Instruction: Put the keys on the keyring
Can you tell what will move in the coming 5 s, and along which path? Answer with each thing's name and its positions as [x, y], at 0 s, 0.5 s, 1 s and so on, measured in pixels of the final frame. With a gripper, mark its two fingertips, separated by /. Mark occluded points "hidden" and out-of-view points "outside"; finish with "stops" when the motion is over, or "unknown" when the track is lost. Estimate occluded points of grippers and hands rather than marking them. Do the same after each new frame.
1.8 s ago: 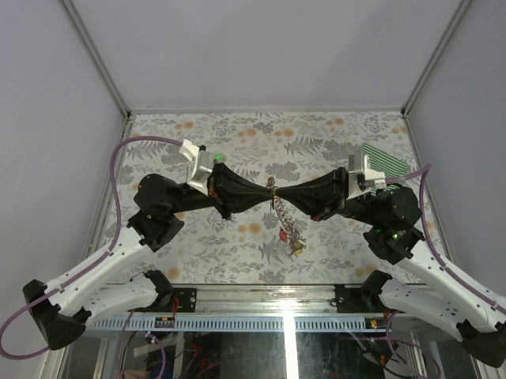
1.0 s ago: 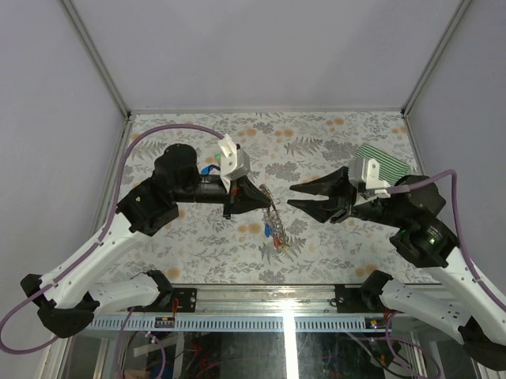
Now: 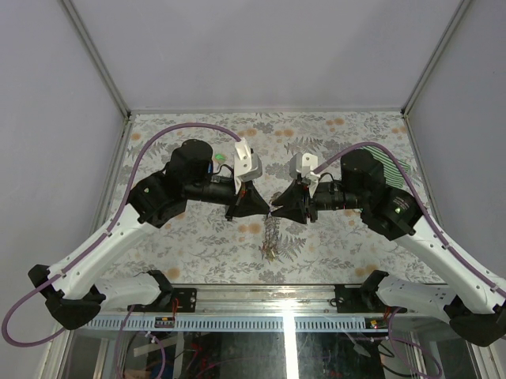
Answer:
large metal keyring with tagged keys: [272, 226] [271, 224] [272, 224] [273, 224] [274, 223] [275, 220] [276, 215] [280, 211] stops
robot's left gripper: [271, 210]/[271, 210] [270, 209]/[270, 211] [267, 204]/[267, 212] [271, 207]/[271, 209] [272, 207]/[272, 207] [272, 208]/[272, 208] [273, 206]/[273, 206] [267, 196]/[267, 204] [275, 191]/[275, 203] [279, 191]/[279, 202] [282, 195]/[282, 200]
robot's right gripper: [271, 213]/[272, 204] [271, 209]/[271, 209] [275, 208]/[275, 208] [275, 207]/[275, 207] [276, 205]/[276, 205] [277, 200]/[277, 200] [276, 195]/[276, 195] [283, 191]/[283, 191] stops

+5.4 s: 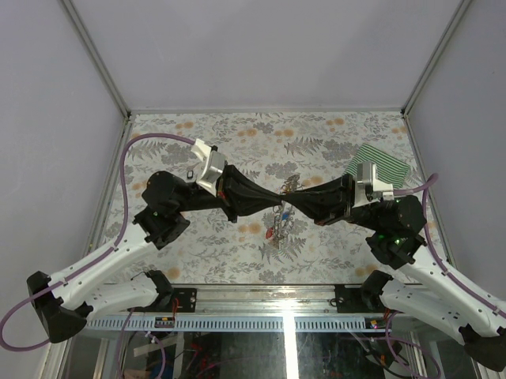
large metal keyring with tagged keys: [284, 209] [275, 213] [268, 218] [262, 224] [256, 230] [262, 232] [262, 233] [258, 234] [270, 231] [271, 233] [269, 235]
robot's left gripper: [282, 198]/[282, 198] [277, 199]/[277, 199] [261, 209]/[261, 209] [257, 222]/[257, 222] [258, 223]/[258, 223] [259, 223]/[259, 223] [259, 223]/[259, 223] [259, 221]/[259, 221] [253, 218]/[254, 227] [262, 212]/[263, 223] [268, 215]/[268, 223]
robot's right gripper: [282, 193]/[282, 193] [293, 195]/[295, 183] [277, 215]/[278, 204] [265, 219]/[266, 209] [264, 224]/[263, 215] [261, 223]/[261, 219] [261, 223]/[261, 218] [261, 221]/[261, 221] [269, 217]/[269, 217] [270, 217]/[270, 217] [273, 219]/[273, 219]

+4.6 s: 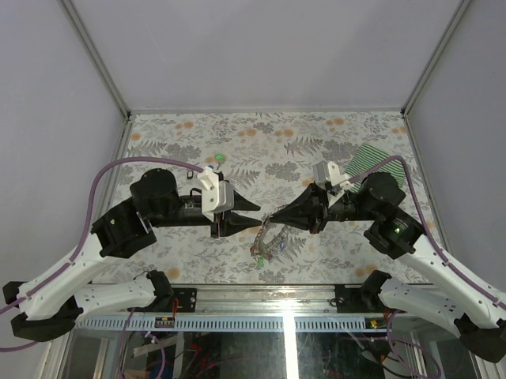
large metal keyring with tagged keys: [270, 233] [269, 236] [271, 233] [277, 228] [274, 225] [278, 216] [280, 210] [278, 208] [282, 208] [284, 213] [282, 214]
robot's left gripper: [263, 212]/[263, 223] [268, 216]/[268, 223] [270, 221]/[270, 221] [270, 219]/[270, 219] [272, 215]/[272, 215] [273, 208]/[273, 208] [277, 203]/[277, 203] [280, 201]/[280, 201] [282, 202]/[282, 202] [279, 200]/[279, 200] [275, 194]/[277, 203]
robot's right gripper: [270, 217]/[270, 217] [273, 219]/[273, 219] [274, 219]/[274, 219] [277, 212]/[277, 212] [278, 204]/[278, 204] [280, 196]/[280, 196] [281, 187]/[281, 187] [284, 185]/[284, 185] [285, 187]/[285, 187] [286, 191]/[286, 191] [289, 191]/[289, 191]

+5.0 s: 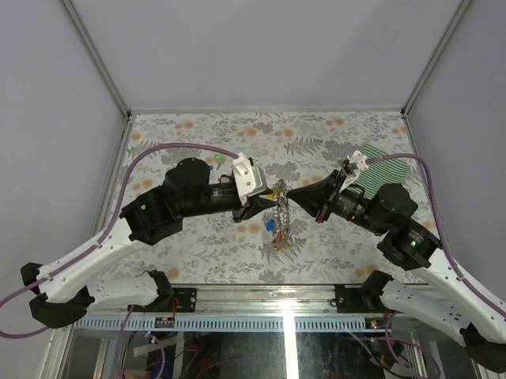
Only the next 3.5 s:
large metal keyring with tagged keys: [281, 214] [299, 213] [296, 219] [288, 216] stops
robot's left gripper: [275, 194]/[277, 203] [235, 178]/[249, 194] [213, 178]/[238, 188] [208, 187]/[233, 190] [186, 188]/[209, 182] [162, 171]/[190, 170] [156, 191]/[183, 187] [153, 190]/[181, 185]
robot's right gripper: [288, 191]/[288, 191] [305, 197]/[305, 197] [300, 205]/[300, 205] [271, 194]/[273, 193] [267, 180]/[289, 170] [320, 180]/[348, 166] [326, 202]/[353, 193] [327, 201]/[355, 193]

